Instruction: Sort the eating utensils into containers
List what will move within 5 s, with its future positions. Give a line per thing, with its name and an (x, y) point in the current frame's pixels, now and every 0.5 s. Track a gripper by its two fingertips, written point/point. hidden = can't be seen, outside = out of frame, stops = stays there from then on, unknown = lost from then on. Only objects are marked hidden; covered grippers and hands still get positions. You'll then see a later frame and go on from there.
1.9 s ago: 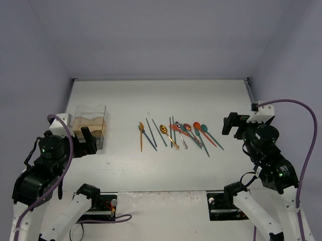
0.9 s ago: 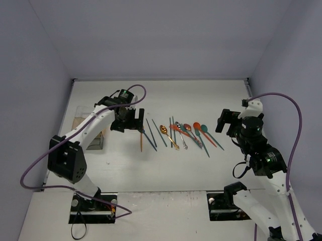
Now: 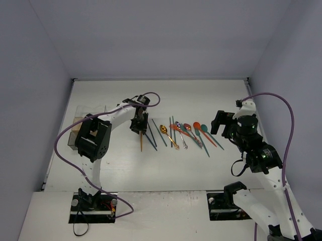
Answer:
yellow-orange plastic fork: (141, 136) (140, 136) (140, 125) (104, 127) (98, 132) (92, 137) (90, 139) stops
blue plastic fork: (147, 137) (148, 137) (148, 137) (148, 137) (148, 137) (148, 137) (148, 137) (148, 137) (148, 137) (148, 137) (141, 135)
robot's left gripper: (141, 134)/(143, 134) (142, 134)/(142, 134) (139, 119)/(139, 119) (97, 125)/(97, 125) (91, 132)/(91, 132) (90, 138)/(90, 138) (87, 143)/(88, 136) (108, 120)/(113, 112) (137, 134)/(144, 130) (142, 136)/(146, 134) (143, 134)/(143, 134)

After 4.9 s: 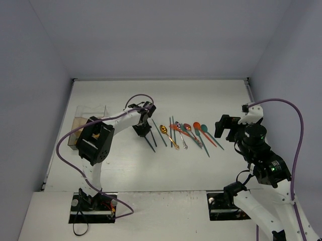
blue plastic fork: (146, 138) (111, 118) (98, 129) (91, 137) (89, 141) (89, 143) (89, 143) hidden hidden hidden hidden
teal plastic fork: (191, 135) (191, 135) (191, 135) (191, 135) (191, 135) (191, 135) (191, 135) (191, 135) (191, 135) (193, 134) (197, 131)
iridescent copper spoon: (193, 136) (193, 136) (193, 136) (193, 136) (193, 136) (193, 136) (193, 136) (193, 136) (193, 136) (195, 134) (200, 132)
orange plastic spoon: (204, 134) (204, 134) (204, 134) (204, 134) (204, 134) (204, 134) (204, 134) (204, 134) (204, 134) hidden (212, 130)
teal plastic spoon: (211, 136) (211, 136) (211, 136) (211, 136) (211, 136) (211, 136) (211, 136) (211, 136) (211, 136) (214, 136) (222, 133)
robot's left gripper: (143, 135)/(144, 135) (110, 116)/(110, 116) (88, 130)/(88, 130) (86, 137)/(86, 137) (85, 140)/(85, 135) (83, 125)/(91, 113) (89, 137)/(103, 133) (94, 139)/(108, 135) (96, 139)/(110, 136) (96, 139)/(111, 136) (100, 137)/(114, 134)
robot's right gripper: (216, 122)/(236, 123) (216, 122)/(236, 123) (215, 122)/(235, 123) (215, 122)/(235, 123) (215, 122)/(235, 123) (208, 123)/(227, 125) (198, 142)/(214, 145) (201, 149)/(213, 151) (202, 149)/(210, 150) (202, 149)/(204, 150) (202, 152)/(202, 152)

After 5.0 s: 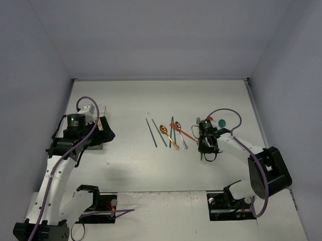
teal plastic fork: (202, 144) (189, 128) (172, 122) (166, 121) (166, 123) (164, 124) (148, 124) (123, 126) (96, 135) (91, 137) (89, 138)
robot's left gripper: (100, 138)/(113, 134) (110, 133)/(122, 129) (148, 126)/(160, 125) (160, 122)/(168, 120) (148, 125)/(157, 123) (162, 127)/(168, 127) (167, 126)/(167, 126) (132, 124)/(132, 124) (97, 137)/(97, 137) (94, 135)/(94, 135) (93, 136)/(92, 135)
robot's right gripper: (202, 152)/(202, 152) (194, 142)/(194, 142) (172, 134)/(172, 134) (168, 135)/(169, 135) (168, 135)/(168, 134) (166, 137)/(166, 136) (165, 135)/(165, 135) (166, 133)/(176, 128) (175, 133)/(186, 128) (184, 134)/(194, 128) (186, 134)/(197, 128)

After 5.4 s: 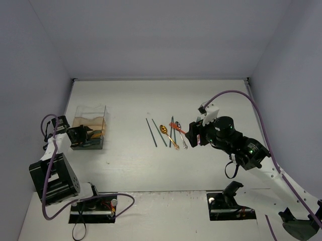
teal plastic fork: (197, 131) (197, 131) (197, 131) (197, 131) (197, 131) (196, 130) (185, 125) (166, 122) (155, 125) (153, 126) (133, 126)
robot's left gripper: (92, 133)/(92, 131) (88, 131)/(87, 123) (92, 129)/(98, 122) (93, 132)/(103, 129) (96, 134)/(106, 132) (96, 134)/(106, 132) (100, 134)/(110, 133) (116, 128)/(125, 125) (145, 122)/(153, 121) (155, 122)/(156, 122) (142, 124)/(142, 124)
robot's right gripper: (186, 134)/(197, 128) (189, 131)/(201, 126) (197, 129)/(206, 130) (191, 131)/(197, 132) (192, 131)/(197, 133) (194, 131)/(198, 132) (194, 131)/(194, 131) (165, 122)/(165, 122) (155, 130)/(155, 129) (155, 129)/(155, 129) (153, 131)/(163, 124)

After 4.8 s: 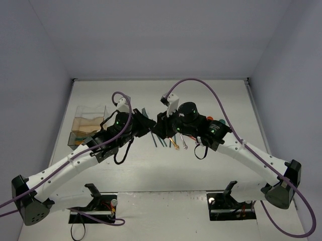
teal plastic fork: (152, 126) (111, 127) (93, 138) (92, 139) (89, 141) stops
robot's left gripper: (154, 122)/(154, 122) (112, 122)/(112, 122) (89, 134)/(89, 134) (89, 137)/(89, 137) (85, 140)/(85, 138) (84, 141)/(84, 130) (83, 122)/(95, 111) (90, 132)/(106, 129) (96, 131)/(115, 131) (99, 132)/(118, 132) (104, 131)/(122, 130)
robot's right gripper: (153, 130)/(157, 127) (162, 130)/(177, 120) (183, 126)/(200, 118) (186, 128)/(204, 119) (189, 128)/(207, 120) (189, 129)/(207, 121) (181, 131)/(197, 127) (182, 134)/(195, 131) (185, 135)/(194, 131) (185, 131)/(187, 130) (184, 131)/(185, 130)

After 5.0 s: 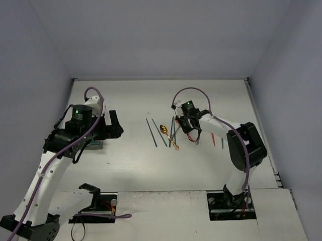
red-orange plastic fork: (184, 129) (160, 116) (153, 114) (153, 114) (147, 120) (120, 127) (91, 136) stops
robot's left gripper: (104, 131)/(122, 130) (129, 127)/(144, 127) (148, 131)/(163, 131) (155, 127)/(158, 127) (155, 133)/(155, 133) (121, 133)/(121, 133) (102, 138)/(102, 138) (99, 135)/(99, 135) (97, 136)/(97, 135) (96, 139)/(95, 132) (92, 116)/(101, 103)
robot's right gripper: (184, 131)/(185, 130) (160, 118)/(160, 117) (153, 117)/(153, 117) (153, 117)/(154, 117) (151, 118)/(163, 118) (181, 105)/(198, 106) (188, 113)/(206, 112) (185, 117)/(203, 115) (187, 117)/(205, 114) (188, 119)/(206, 115) (186, 120)/(204, 117)

